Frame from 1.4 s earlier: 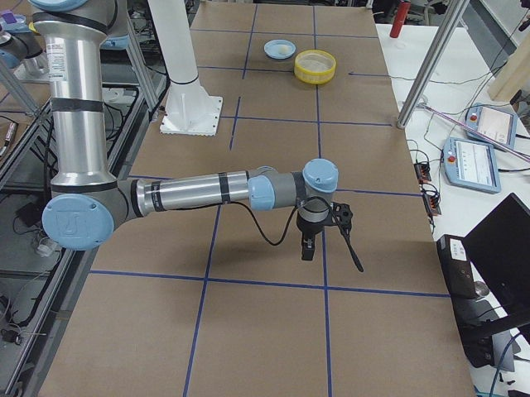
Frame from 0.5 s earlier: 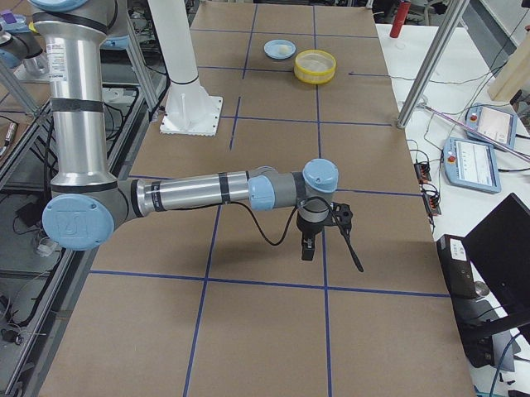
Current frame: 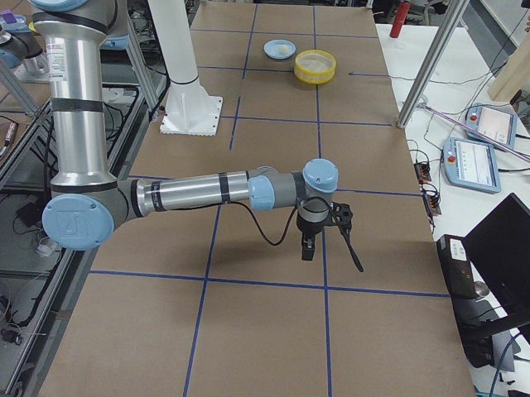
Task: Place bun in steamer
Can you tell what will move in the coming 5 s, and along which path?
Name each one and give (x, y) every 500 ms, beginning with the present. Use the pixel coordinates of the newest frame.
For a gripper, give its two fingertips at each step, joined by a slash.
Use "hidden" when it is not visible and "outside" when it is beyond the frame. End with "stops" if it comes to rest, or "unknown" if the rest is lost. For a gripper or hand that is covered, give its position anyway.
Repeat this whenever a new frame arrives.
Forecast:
left gripper: outside outside outside (284, 37)/(285, 33) (283, 45)/(284, 41) (282, 51)/(283, 47) (282, 51)/(283, 47) (282, 52)/(283, 48) (282, 52)/(283, 49) (283, 50)/(284, 46) (287, 42)/(288, 39)

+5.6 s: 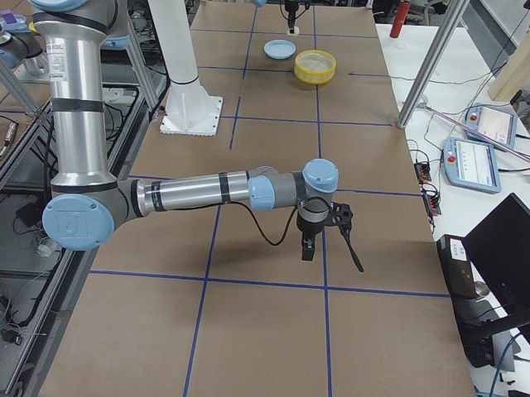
white bun: (293, 31) (303, 37) (312, 43) (312, 54) (311, 60) stops
left gripper: (291, 33)/(292, 30) (302, 39)/(303, 35) (311, 45)/(312, 41) (311, 55)/(312, 52) (311, 62)/(311, 59) (311, 64)/(311, 60) (312, 61)/(312, 57) (317, 41)/(317, 37) outside outside outside

